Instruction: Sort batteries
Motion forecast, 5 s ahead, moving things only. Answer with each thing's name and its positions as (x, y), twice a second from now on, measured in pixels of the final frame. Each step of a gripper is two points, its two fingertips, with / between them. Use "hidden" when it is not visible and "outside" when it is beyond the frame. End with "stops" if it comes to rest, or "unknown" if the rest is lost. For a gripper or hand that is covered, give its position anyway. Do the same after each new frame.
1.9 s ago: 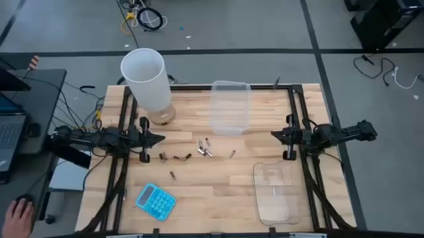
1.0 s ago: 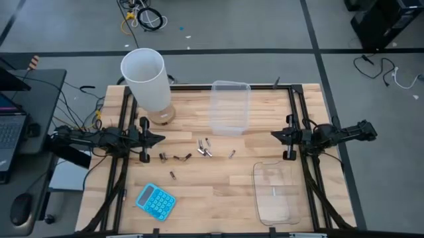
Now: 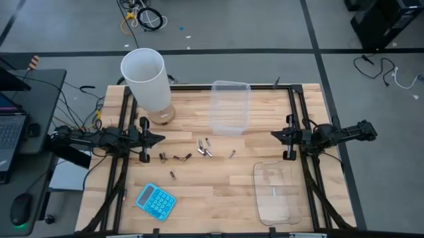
robot's left gripper: (165, 138)/(165, 138) (156, 130)/(156, 130) (153, 129)/(153, 129) (150, 132)/(149, 132) (165, 134)/(165, 134) (176, 145)/(176, 145) (180, 156)/(180, 157) (181, 156)/(181, 156) (179, 152)/(179, 152) (168, 144)/(168, 144) (162, 140)/(162, 140)
robot's right gripper: (270, 133)/(270, 133) (270, 133)/(270, 133) (271, 133)/(271, 133) (272, 132)/(272, 132) (276, 130)/(276, 129) (288, 128)/(288, 128) (284, 130)/(284, 130) (287, 131)/(287, 130) (259, 130)/(259, 130) (231, 131)/(231, 131) (207, 146)/(207, 146)

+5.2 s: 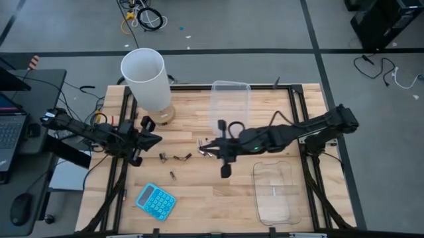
robot's left gripper: (162, 139)/(162, 139) (157, 135)/(157, 135) (157, 134)/(157, 134) (159, 135)/(159, 135) (159, 135)/(159, 135) (160, 136)/(160, 136) (173, 149)/(173, 149) (181, 158)/(181, 158) (183, 159)/(183, 160) (191, 159)/(191, 160) (187, 156)/(188, 161)
robot's right gripper: (199, 149)/(199, 149) (188, 152)/(188, 152) (185, 153)/(185, 153) (186, 157)/(186, 156) (187, 158)/(187, 154) (187, 158)/(187, 153) (194, 158)/(194, 153) (219, 147)/(219, 142) (237, 140)/(237, 134) (248, 136)/(249, 129) (249, 136)/(250, 129)

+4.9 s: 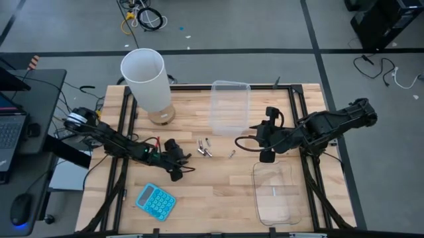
black and copper battery: (188, 157) (188, 157) (189, 159) (189, 159) (192, 160) (199, 160) (211, 160) (220, 142) (222, 122) (224, 112) (222, 113)
robot's left gripper: (187, 158)/(188, 162) (186, 155)/(188, 162) (187, 158)/(187, 160) (187, 159)/(188, 160) (189, 160)/(190, 161) (196, 161)/(197, 162) (209, 159)/(209, 161) (217, 140)/(217, 142) (219, 121)/(219, 123) (220, 111)/(221, 113) (221, 117)/(221, 118)
robot's right gripper: (249, 136)/(250, 129) (250, 136)/(251, 129) (250, 136)/(250, 129) (250, 136)/(250, 129) (250, 136)/(251, 129) (250, 136)/(251, 129) (250, 136)/(251, 129) (256, 141)/(257, 135) (262, 147)/(263, 141) (269, 143)/(269, 136) (270, 141)/(271, 134)

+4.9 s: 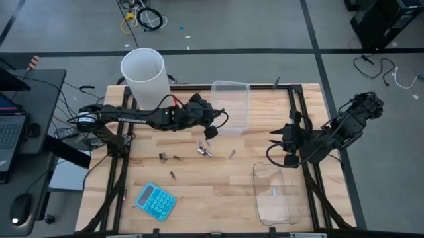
black and copper battery: (221, 111) (226, 119) (229, 116) hidden hidden hidden hidden hidden hidden hidden hidden
robot's left gripper: (219, 113)/(219, 114) (223, 118)/(223, 120) (225, 116)/(226, 118) (234, 112)/(235, 113) (223, 110)/(224, 111) (218, 115)/(219, 116) (216, 117)/(218, 118) stops

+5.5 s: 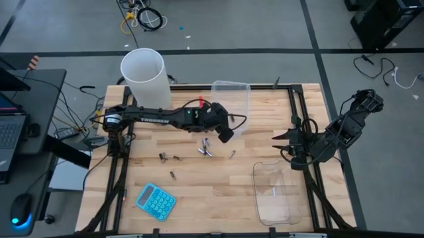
robot's left gripper: (223, 119)/(226, 122) (230, 118)/(232, 122) (220, 126)/(222, 130) (195, 132)/(196, 135) (185, 147)/(185, 151) (187, 165)/(188, 168) (199, 190)/(198, 194) (198, 172)/(198, 176) (181, 157)/(181, 159) (177, 156)/(177, 158) (177, 157)/(176, 159)
robot's right gripper: (273, 146)/(273, 140) (272, 147)/(272, 141) (272, 145)/(272, 139) (271, 145)/(271, 138) (267, 148)/(268, 142) (265, 150)/(265, 144) stops

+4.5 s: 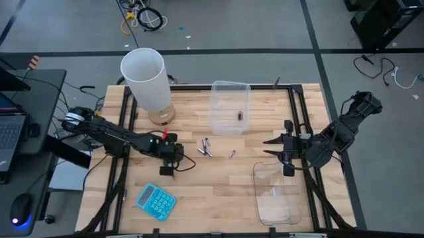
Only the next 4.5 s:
robot's left gripper: (177, 156)/(177, 158) (177, 157)/(176, 159) (177, 155)/(176, 160) (177, 155)/(176, 160) (177, 156)/(176, 159) (177, 157)/(176, 158) (178, 157)/(178, 158) (182, 157)/(182, 157) (192, 154)/(192, 155) (209, 137)/(209, 138)

